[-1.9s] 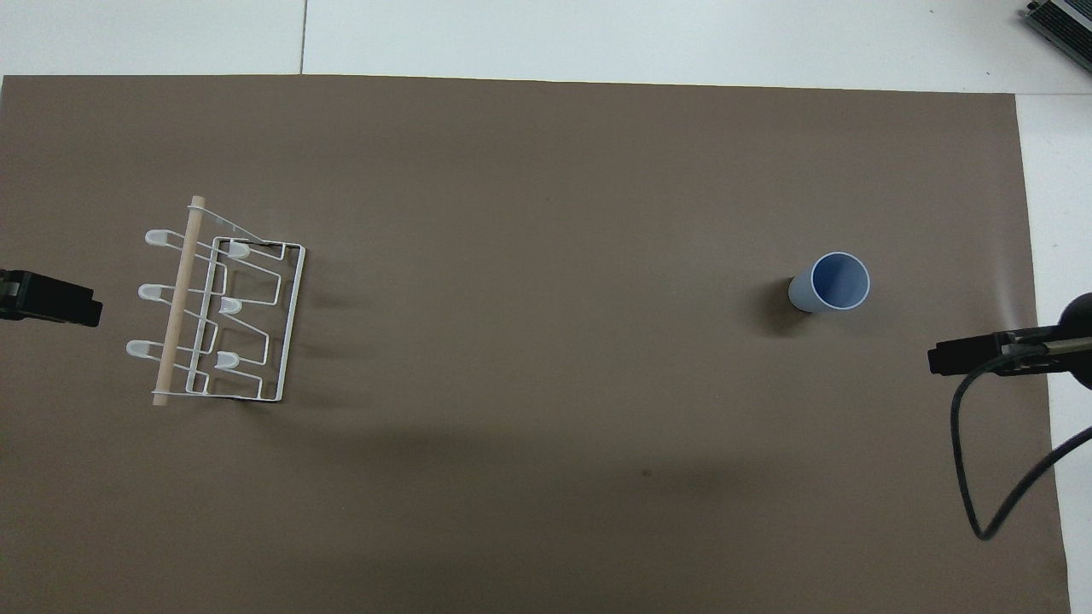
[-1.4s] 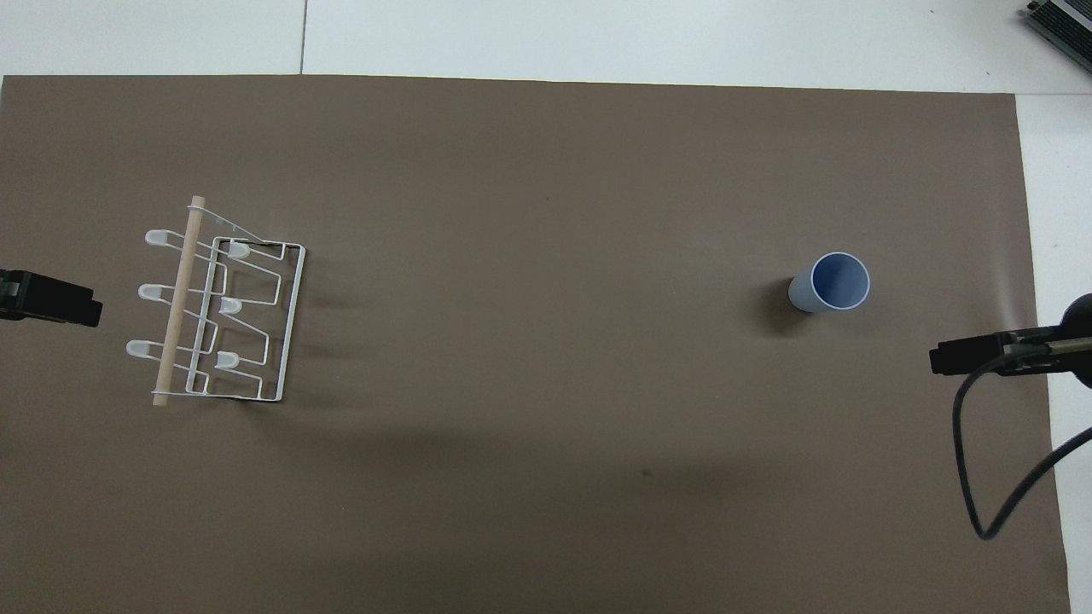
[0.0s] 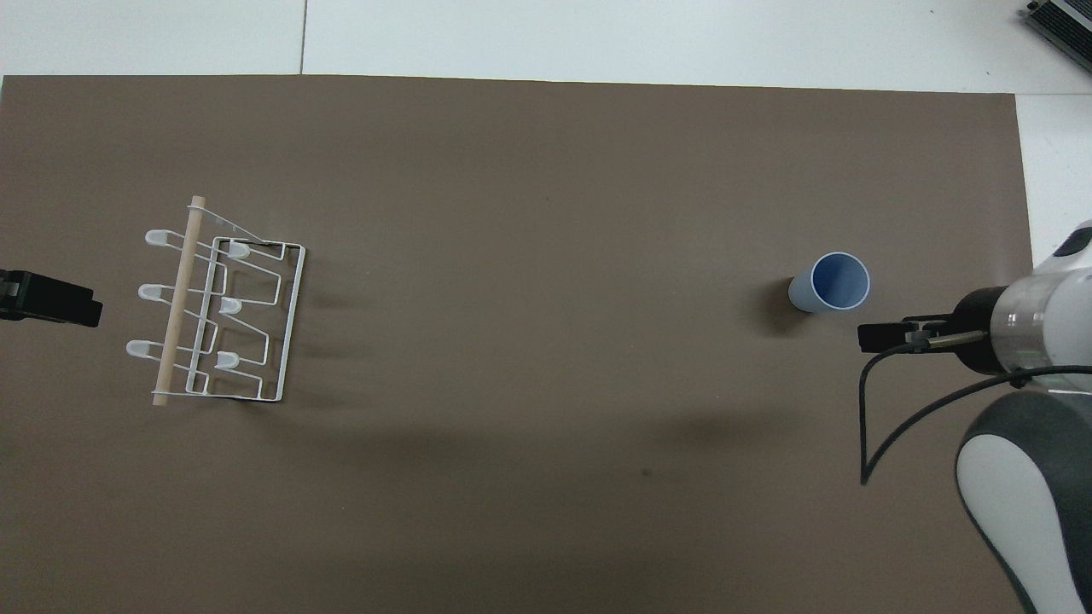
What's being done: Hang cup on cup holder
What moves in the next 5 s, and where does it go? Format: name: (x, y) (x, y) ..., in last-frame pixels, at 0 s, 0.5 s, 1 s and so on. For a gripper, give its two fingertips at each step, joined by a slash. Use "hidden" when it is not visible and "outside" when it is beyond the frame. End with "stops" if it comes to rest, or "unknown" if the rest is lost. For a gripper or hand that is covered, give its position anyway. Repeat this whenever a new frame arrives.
robot's right gripper: (944, 329)/(864, 335) (896, 321)/(824, 329) (875, 305)/(807, 311) (869, 298)/(802, 304) (860, 283)/(795, 289) (849, 283)/(786, 289) (836, 286)/(776, 293) (832, 290)/(780, 295) (835, 291)/(791, 294) (825, 293)/(809, 294) (821, 294)/(812, 294)

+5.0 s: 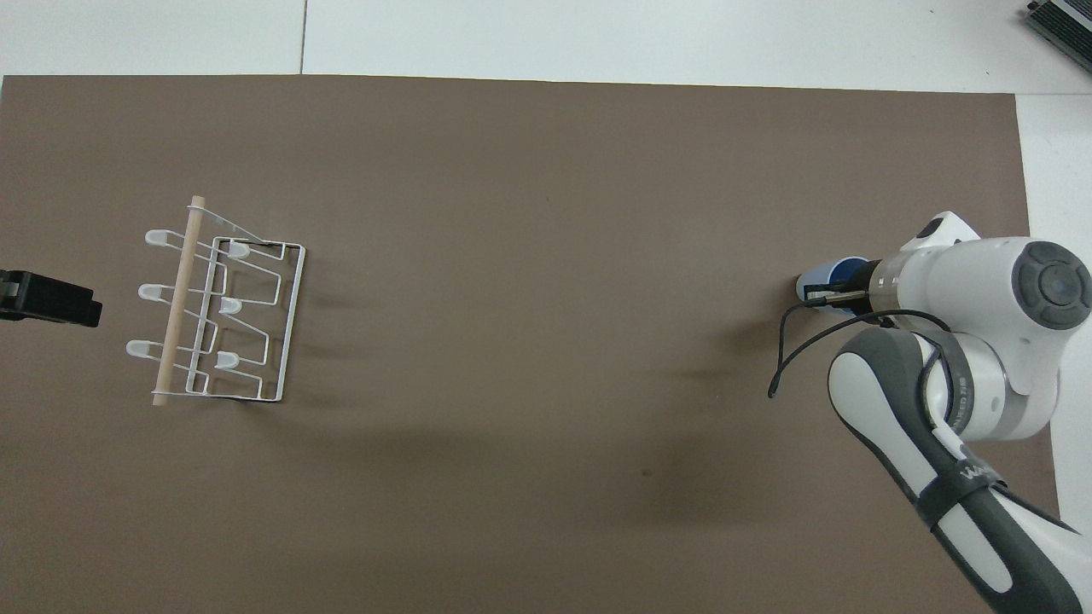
blue cup: (836, 287) (840, 293) (859, 293) (901, 288) (943, 297) (969, 311) (925, 313) (843, 315) (738, 325) (650, 320) (576, 306)
robot's left gripper: (88, 313)/outside (88, 313)/outside (88, 313)/outside (88, 313)/outside (91, 313)/outside (109, 307)/(9, 296) (128, 308)/(36, 286) (145, 320)/(60, 285) (142, 328)/(74, 266) (193, 338)/(161, 251) (333, 375)/(316, 276)
robot's right gripper: (821, 294)/(812, 294) (820, 297)/(815, 297) (838, 297)/(834, 297) (876, 287)/(871, 287) (918, 299)/(914, 299) (955, 320)/(950, 320) (904, 318)/(899, 319) (828, 304)/(824, 302) (717, 307)/(713, 304) (650, 289)/(647, 285) (570, 265)/(569, 259)

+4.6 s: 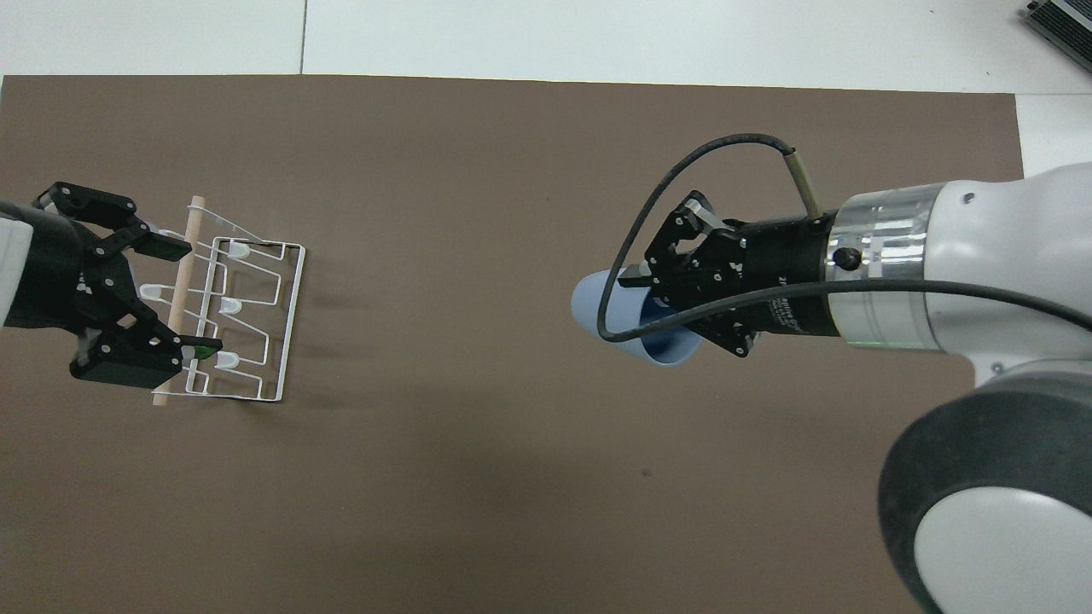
blue cup: (636, 317) (563, 304) (524, 312) (485, 316) (467, 315) (467, 314) (468, 311) (466, 301) (417, 290) (281, 275) (144, 261)
robot's left gripper: (207, 342)/(179, 254) (363, 374)/(346, 272) (395, 343)/(389, 237) (456, 351)/(448, 255) (479, 358)/(471, 262) (479, 352)/(472, 264) (480, 349)/(473, 265) (479, 341)/(472, 261) (417, 323)/(416, 246) (271, 305)/(273, 229) (167, 306)/(164, 227)
robot's right gripper: (630, 285)/(627, 280) (559, 262)/(558, 256) (516, 273)/(515, 267) (474, 274)/(473, 268) (467, 276)/(465, 270) (467, 276)/(466, 270) (477, 271)/(474, 253) (492, 264)/(489, 231) (558, 244)/(548, 179) (674, 257)/(632, 221) (805, 260)/(744, 258)

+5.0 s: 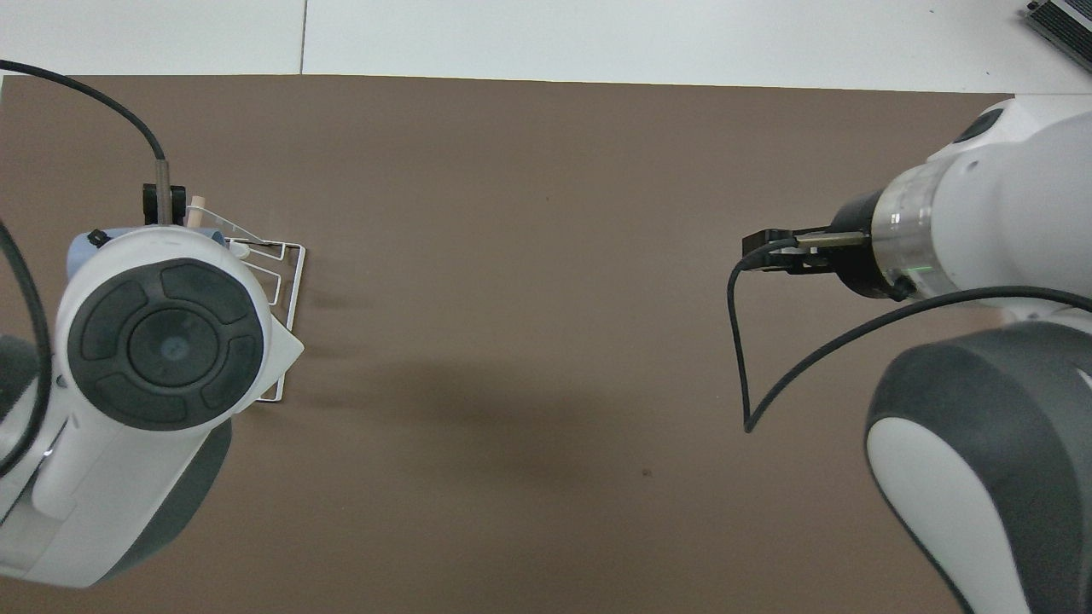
blue cup: (140, 261) (133, 232) (137, 217) (153, 221) (166, 226) (176, 231) (247, 260) hidden hidden (263, 266) (263, 266)
robot's left gripper: (164, 305)/(161, 226) (137, 276)/(135, 200) (141, 251)/(149, 179) (163, 258)/(173, 193) (172, 258)/(183, 195) (178, 265)/(191, 204) (191, 276)/(208, 204) (182, 290)/(155, 214) (142, 309)/(56, 256) (146, 326)/(60, 299) (134, 314)/(43, 289)
robot's right gripper: (811, 260)/(749, 259) (944, 262)/(874, 265) (959, 289)/(869, 292) (977, 297)/(888, 298) stops

